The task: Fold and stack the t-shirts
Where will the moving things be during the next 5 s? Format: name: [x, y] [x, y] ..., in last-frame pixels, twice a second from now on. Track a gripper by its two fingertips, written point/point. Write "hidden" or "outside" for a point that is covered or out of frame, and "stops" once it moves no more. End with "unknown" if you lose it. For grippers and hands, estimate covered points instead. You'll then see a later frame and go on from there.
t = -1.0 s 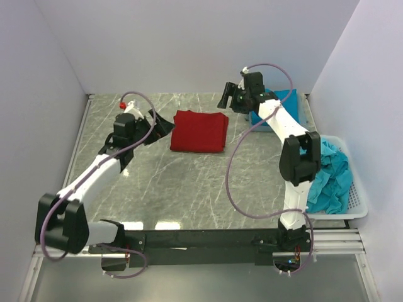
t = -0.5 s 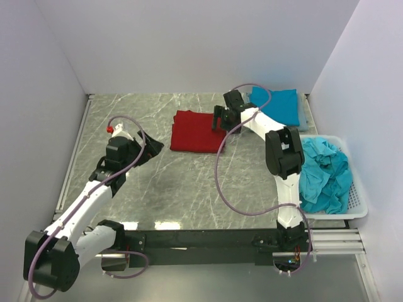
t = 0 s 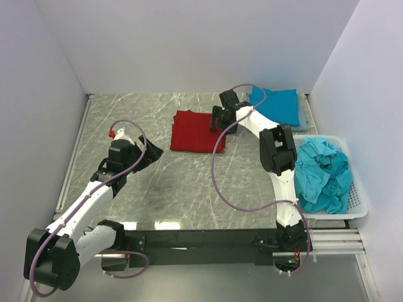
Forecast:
folded red t-shirt: [199, 131] [198, 131] [214, 123] [230, 115] [241, 108] [255, 94] [257, 92] [261, 90] [266, 91] [270, 95] [273, 99]
robot's left gripper: [146, 160]/[162, 151] [144, 162]/[160, 153] [138, 163]/[155, 152] [127, 163]/[143, 150] [125, 163]/[142, 150] [126, 163]/[143, 150] [127, 162]/[143, 149] [127, 162]/[144, 150] stops
robot's right gripper: [211, 131]/[225, 134] [214, 132]/[214, 132] [225, 120]/[225, 120] [243, 107]/[243, 107] [253, 97]/[253, 97] [261, 81]/[262, 81] [263, 79]/[263, 79] [269, 74]/[269, 74] [274, 75]/[274, 75] [273, 84]/[274, 83] [279, 86]/[280, 86]

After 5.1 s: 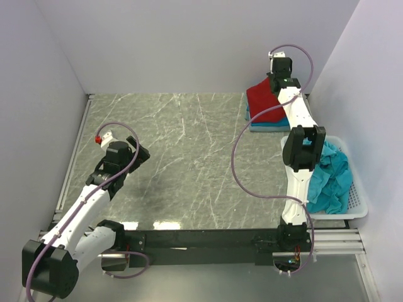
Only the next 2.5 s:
robot's left gripper: [130, 163]/[146, 151] [131, 163]/[148, 150] [129, 158]/[145, 145] [125, 154]/[141, 141] [123, 152]/[139, 139] [119, 159]/[134, 147]
robot's right gripper: [280, 89]/[280, 89] [274, 94]/[289, 92] [275, 87]/[293, 86] [281, 81]/[302, 86] [254, 143]/[272, 148] [250, 154]/[266, 157]

